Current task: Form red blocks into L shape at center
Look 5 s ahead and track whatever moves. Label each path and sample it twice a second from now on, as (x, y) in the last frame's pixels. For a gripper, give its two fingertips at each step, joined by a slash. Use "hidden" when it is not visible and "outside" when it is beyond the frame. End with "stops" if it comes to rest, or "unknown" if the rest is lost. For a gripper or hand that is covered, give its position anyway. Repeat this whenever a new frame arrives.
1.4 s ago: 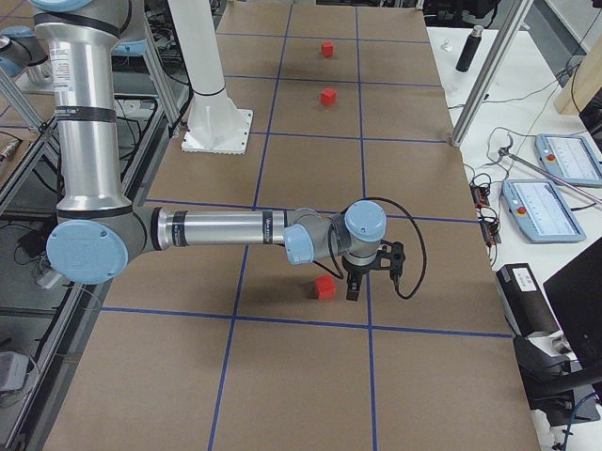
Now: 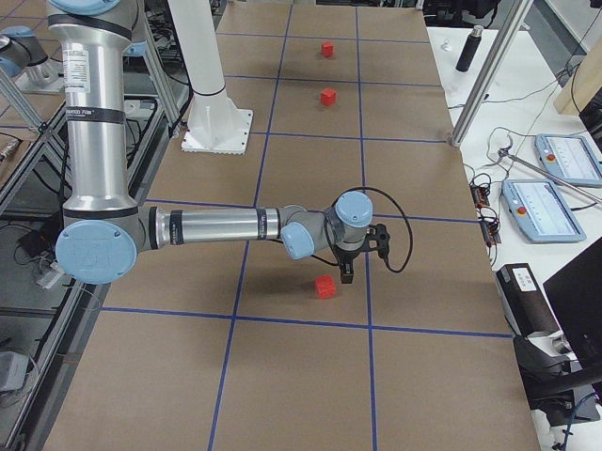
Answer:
red block: (325, 287) (325, 287) (325, 287) (327, 277) (334, 243) (341, 209) (339, 179) (330, 152) (322, 129) stops
robot's left gripper: outside/(331, 1) outside/(331, 1) outside/(331, 1) outside/(331, 1) outside/(331, 1) outside/(331, 1) (331, 0)/(333, 4) (329, 17)/(334, 20) (332, 21)/(336, 24) (335, 31)/(341, 35) (334, 46)/(341, 51)
robot's right gripper: (342, 250)/(344, 278) (329, 263)/(336, 290) (323, 269)/(333, 294) (319, 269)/(328, 293) (322, 268)/(328, 283) (340, 216)/(344, 229) (339, 156)/(338, 168) (323, 127)/(321, 136) stops

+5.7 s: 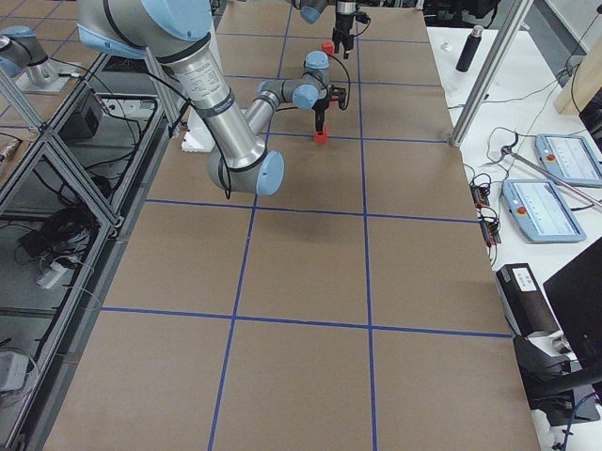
robot's left gripper: (335, 54)/(344, 60) (325, 69)/(337, 75) (322, 82)/(334, 90) (323, 86)/(335, 94) (324, 90)/(335, 98) (327, 94)/(333, 99) (335, 99)/(339, 104) (343, 115)/(345, 121) (339, 125)/(340, 132) (337, 128)/(337, 135) (336, 128)/(336, 135)
robot's right gripper: (322, 118)/(320, 134) (328, 124)/(326, 142) (328, 132)/(326, 149) (327, 135)/(326, 153) (327, 136)/(326, 153) (328, 137)/(326, 154) (331, 141)/(329, 158) (336, 151)/(334, 169) (338, 155)/(336, 173) stops

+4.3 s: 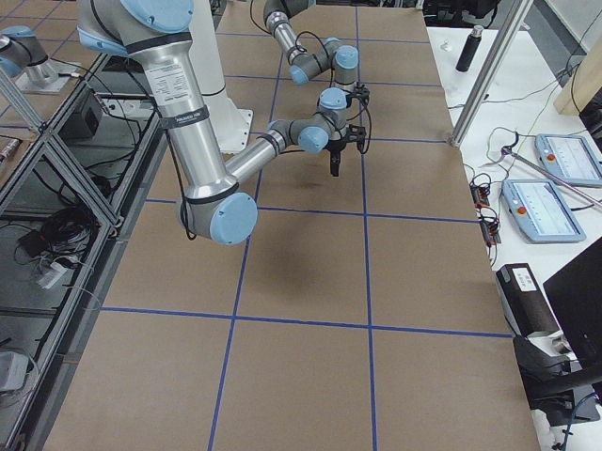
robot's left gripper: (337, 127)/(337, 134) (336, 128)/(337, 135) (334, 129)/(334, 136) (333, 128)/(334, 136) (333, 128)/(333, 136) (334, 121)/(335, 134) (331, 93)/(332, 104) (327, 60)/(330, 69) (331, 39)/(334, 47) stops

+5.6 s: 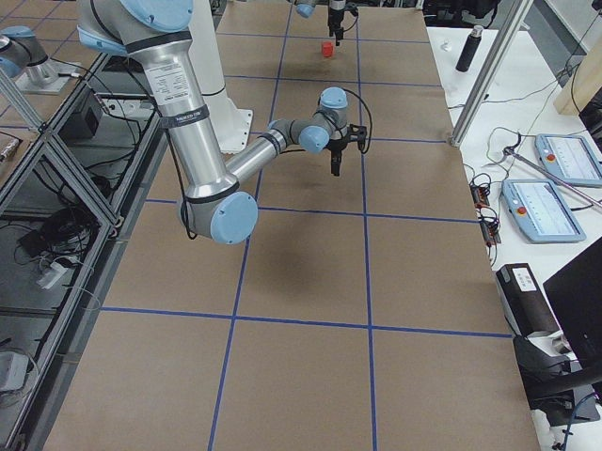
red block: (327, 49) (327, 49) (327, 49) (328, 49) (328, 50) (330, 61) (333, 73) (335, 86) hidden hidden hidden
robot's left gripper: (329, 37)/(335, 46) (328, 40)/(333, 49) (327, 43)/(332, 52) (326, 46)/(330, 52) (326, 49)/(329, 54) (337, 49)/(341, 54) (331, 65)/(339, 69) (328, 92)/(338, 95) (322, 109)/(333, 110) (320, 114)/(331, 115) (324, 116)/(336, 116)

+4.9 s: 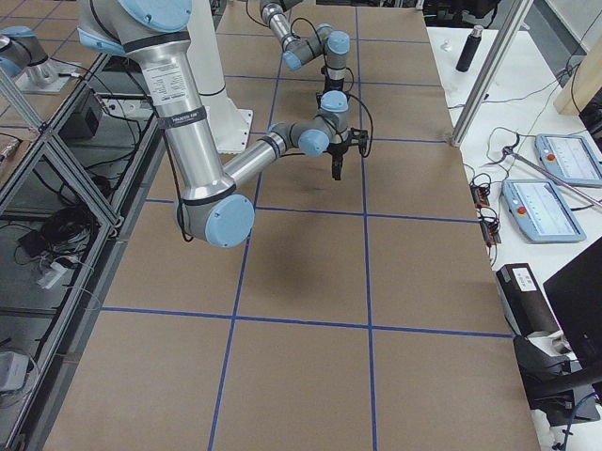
robot's left gripper: (323, 115)/(335, 115) (326, 119)/(337, 119) (326, 120)/(337, 120) (323, 122)/(334, 122) (322, 122)/(334, 122) (322, 122)/(333, 122) (319, 121)/(337, 121) (317, 116)/(337, 115) (314, 114)/(334, 114) (311, 116)/(330, 116) (307, 118)/(326, 119)

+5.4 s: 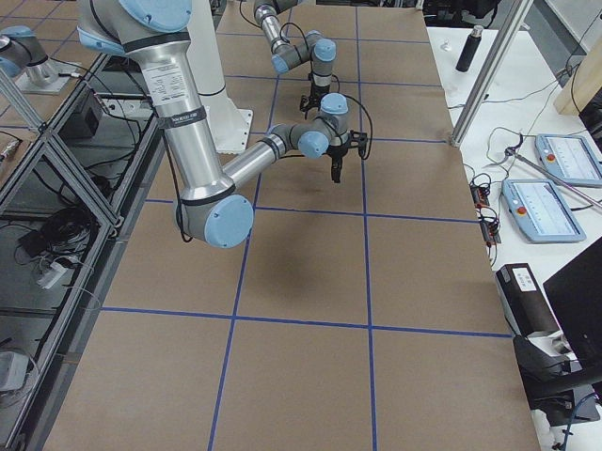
robot's left gripper: (305, 119)/(324, 119) (304, 119)/(324, 120) (304, 119)/(324, 120) (304, 119)/(324, 120) (304, 119)/(324, 120) (304, 119)/(324, 120) (305, 116)/(324, 117) (303, 94)/(322, 97) (313, 58)/(328, 64) (328, 26)/(337, 33) (339, 6)/(342, 13)
robot's right gripper: (340, 163)/(337, 181) (340, 163)/(337, 181) (340, 163)/(337, 181) (340, 163)/(337, 181) (340, 163)/(338, 181) (340, 163)/(337, 181) (340, 163)/(338, 181) (347, 166)/(345, 185) (358, 188)/(358, 210) (357, 226)/(361, 251) (361, 255)/(367, 284)

